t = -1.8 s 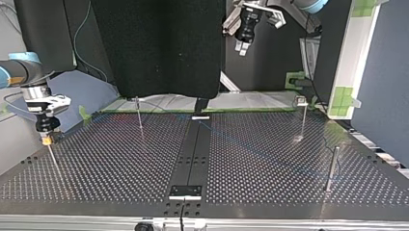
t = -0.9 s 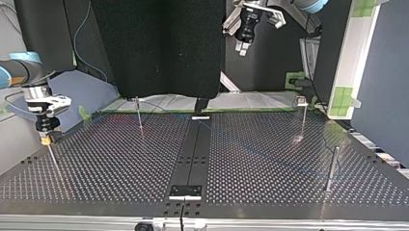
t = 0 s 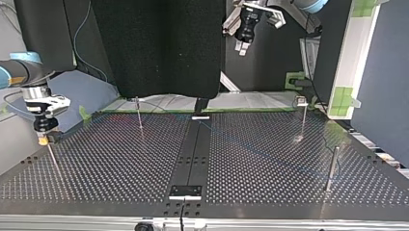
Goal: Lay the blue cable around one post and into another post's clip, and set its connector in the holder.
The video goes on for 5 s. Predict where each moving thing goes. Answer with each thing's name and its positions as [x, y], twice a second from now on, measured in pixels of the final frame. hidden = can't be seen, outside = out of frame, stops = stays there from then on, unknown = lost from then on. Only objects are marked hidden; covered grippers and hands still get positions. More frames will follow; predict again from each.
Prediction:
robot's left gripper: [240, 51] [240, 51] [240, 51] [240, 51] [240, 51] [241, 54] [251, 57] [255, 58] [257, 59] stops
robot's right gripper: [49, 137] [44, 136] [35, 129] [32, 121] [44, 122] [76, 110] [93, 110] [111, 106] [141, 97] [164, 91] [181, 80]

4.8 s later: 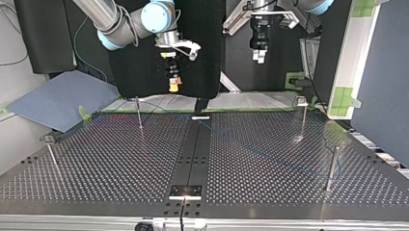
robot's right gripper: [175, 84] [189, 72] [203, 58] [200, 54] [193, 56] stops

